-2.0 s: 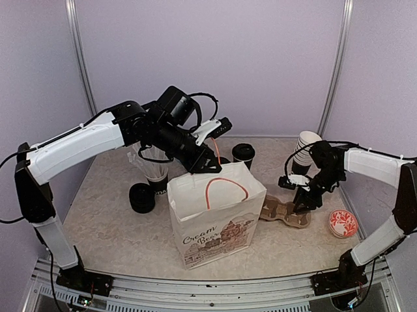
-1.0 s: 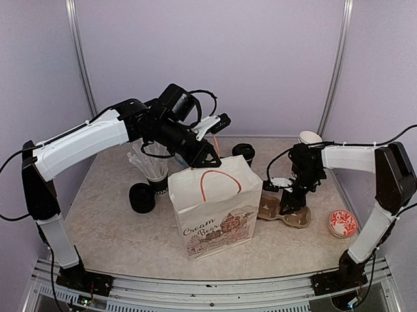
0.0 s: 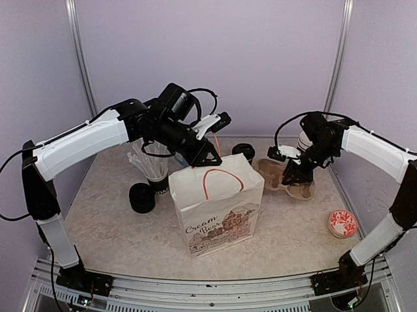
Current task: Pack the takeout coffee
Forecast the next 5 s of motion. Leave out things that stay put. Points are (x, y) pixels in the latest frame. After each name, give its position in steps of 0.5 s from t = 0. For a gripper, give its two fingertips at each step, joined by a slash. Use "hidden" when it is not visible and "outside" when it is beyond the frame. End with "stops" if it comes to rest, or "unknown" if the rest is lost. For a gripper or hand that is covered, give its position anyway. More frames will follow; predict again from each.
white paper bag with orange handles: (216, 203) (220, 202) (223, 201) (229, 203) (237, 210) (238, 212) (239, 210) (239, 208) (241, 207) (247, 211) (248, 211)
brown cardboard cup carrier: (285, 179) (275, 146) (265, 112) (230, 136) (226, 159) (231, 179) (234, 184) (237, 188) (240, 192) (243, 192) (245, 192)
robot's left gripper: (219, 162)/(220, 163) (219, 162)/(220, 163) (228, 159)/(229, 160) (239, 162)/(240, 162) (245, 168)/(245, 168) (244, 170)/(245, 172) (241, 164)/(246, 171) (240, 151)/(246, 157) (236, 146)/(238, 148) (237, 146)/(239, 144) (208, 115)/(209, 112)
robot's right gripper: (284, 182)/(284, 177) (288, 136)/(289, 131) (273, 118)/(271, 110) (240, 145)/(235, 136) (234, 166)/(229, 159) (235, 182)/(231, 176) (241, 188)/(237, 182) (246, 192)/(243, 186) (246, 192)/(244, 187) (248, 197)/(246, 191) (252, 196)/(250, 190)

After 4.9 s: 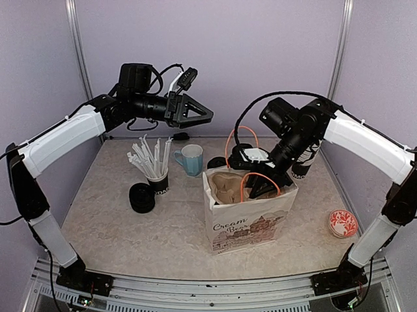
white paper bag with orange handles: (247, 211) (254, 210) (262, 209) (269, 209) stops
brown cardboard cup carrier: (244, 192) (253, 190) (263, 186) (266, 192) hidden hidden hidden hidden hidden hidden hidden
robot's left gripper: (211, 119)/(212, 116) (207, 113)/(208, 109) (207, 114)/(209, 110) (206, 117)/(209, 113) (207, 120)/(210, 117) (207, 129)/(210, 125) (220, 134)/(225, 133) (243, 132)/(248, 133) (265, 147)/(268, 148) (259, 133)/(264, 135) (254, 138)/(261, 141)
robot's right gripper: (251, 196)/(249, 190) (259, 194)/(256, 188) (269, 190)/(266, 184) (271, 196)/(269, 191) (269, 210)/(267, 205) (266, 222)/(264, 217) (265, 223)/(259, 209) (269, 209)/(261, 192) (291, 159)/(285, 140) (288, 125)/(291, 107) (290, 120)/(299, 106)

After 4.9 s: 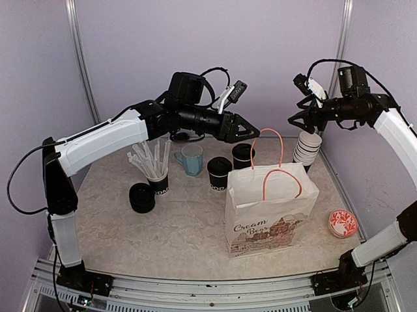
white paper bag with orange handles: (269, 211) (270, 212) (270, 233) (268, 253) (254, 245) (233, 232) (227, 233) stops
brown cardboard cup carrier: hidden hidden hidden (257, 240) (251, 236) (245, 235) stops
robot's left gripper: (251, 131)/(259, 135) (264, 147)/(264, 147) (278, 183)/(279, 183) (280, 229)/(280, 230) (257, 195)/(257, 195) (236, 176)/(237, 176) (235, 179)/(235, 180) stops
robot's right gripper: (290, 120)/(299, 106) (290, 121)/(299, 107) (289, 127)/(298, 113) (285, 137)/(293, 124) (274, 148)/(279, 136) (250, 146)/(255, 135) (239, 154)/(246, 144) (240, 155)/(245, 147) (240, 155)/(246, 145) stops

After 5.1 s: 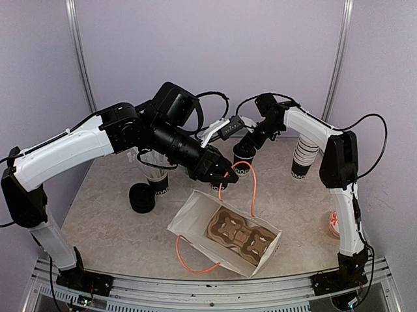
white paper bag with orange handles: (227, 233) (227, 233) (227, 233) (226, 219) (212, 201) (202, 194) stops
brown cardboard cup carrier: (242, 236) (242, 236) (242, 236) (235, 230) hidden hidden hidden hidden hidden hidden hidden
black lidded coffee cup: (244, 159) (242, 159) (241, 160) (249, 167) (270, 185) (276, 208) stops
robot's left gripper: (236, 180)/(237, 180) (237, 180)/(237, 180) (237, 180)/(237, 180) (234, 158)/(235, 158) (213, 135)/(213, 134) (204, 140)/(211, 139) (192, 138)/(204, 140) (165, 111)/(190, 118) (145, 98)/(175, 100) (152, 106)/(179, 109) (165, 112)/(189, 118)
robot's right gripper: (239, 154)/(248, 142) (238, 153)/(248, 141) (238, 157)/(247, 146) (246, 162)/(255, 152) (273, 186)/(279, 173) (277, 204)/(280, 190) (278, 194)/(281, 175) (279, 173)/(283, 156) (280, 207)/(276, 188) (281, 211)/(277, 192) (278, 211)/(275, 190)

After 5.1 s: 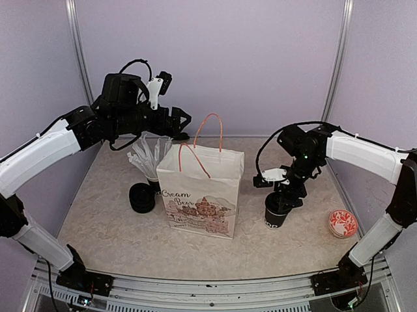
white paper bag with orange handles: (201, 191) (201, 191) (201, 191) (201, 191) (201, 191) (201, 191) (203, 192) (216, 193) (228, 195) stops
black lidded coffee cup: (278, 210) (278, 210) (278, 210) (278, 210) (278, 194) (279, 163) (277, 153) (269, 143) (262, 134) (262, 136) (259, 144)
robot's left gripper: (166, 113)/(190, 119) (168, 114)/(191, 120) (169, 115)/(192, 121) (170, 118)/(192, 125) (179, 124)/(194, 134) (198, 138)/(206, 147) (201, 148)/(203, 151) (219, 158)/(220, 158) (219, 155)/(219, 155) stops
robot's right gripper: (279, 211)/(276, 191) (280, 211)/(276, 190) (281, 212)/(277, 191) (282, 213)/(278, 196) (283, 195)/(280, 177) (289, 164)/(288, 144) (288, 147)/(288, 127) (279, 121)/(274, 94) (279, 135)/(272, 106) (279, 150)/(270, 120) (288, 150)/(279, 118)

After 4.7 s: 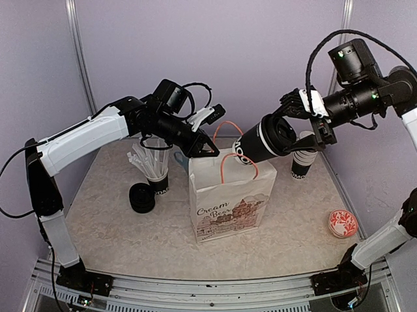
white paper bag with orange handles: (229, 195) (229, 194) (233, 198) (237, 196) (241, 198) (245, 206) (246, 209) (247, 215) (248, 216) stops
brown cardboard cup carrier: hidden hidden hidden hidden (238, 206) (243, 209) (246, 209) (247, 210) stops
black lidded coffee cup: (263, 138) (257, 148) (248, 162) (249, 173) (252, 190) (257, 204) (261, 205) (262, 209) (259, 209) (256, 212) (255, 213)
robot's left gripper: (217, 153)/(217, 154) (219, 155)/(219, 155) (222, 158)/(222, 158) (224, 158)/(225, 159) (227, 156)/(232, 166) (222, 127)/(233, 143) (220, 156)/(233, 165) (224, 164)/(235, 172) (226, 170)/(236, 178) (228, 173)/(238, 181) (228, 175)/(237, 182)
robot's right gripper: (284, 149)/(275, 118) (274, 155)/(266, 127) (257, 166)/(250, 142) (256, 176)/(248, 152) (259, 201)/(248, 178) (268, 210)/(258, 185) (273, 215)/(265, 190) (273, 221)/(265, 197) (269, 217)/(262, 193) (266, 221)/(259, 198) (264, 219)/(258, 197)

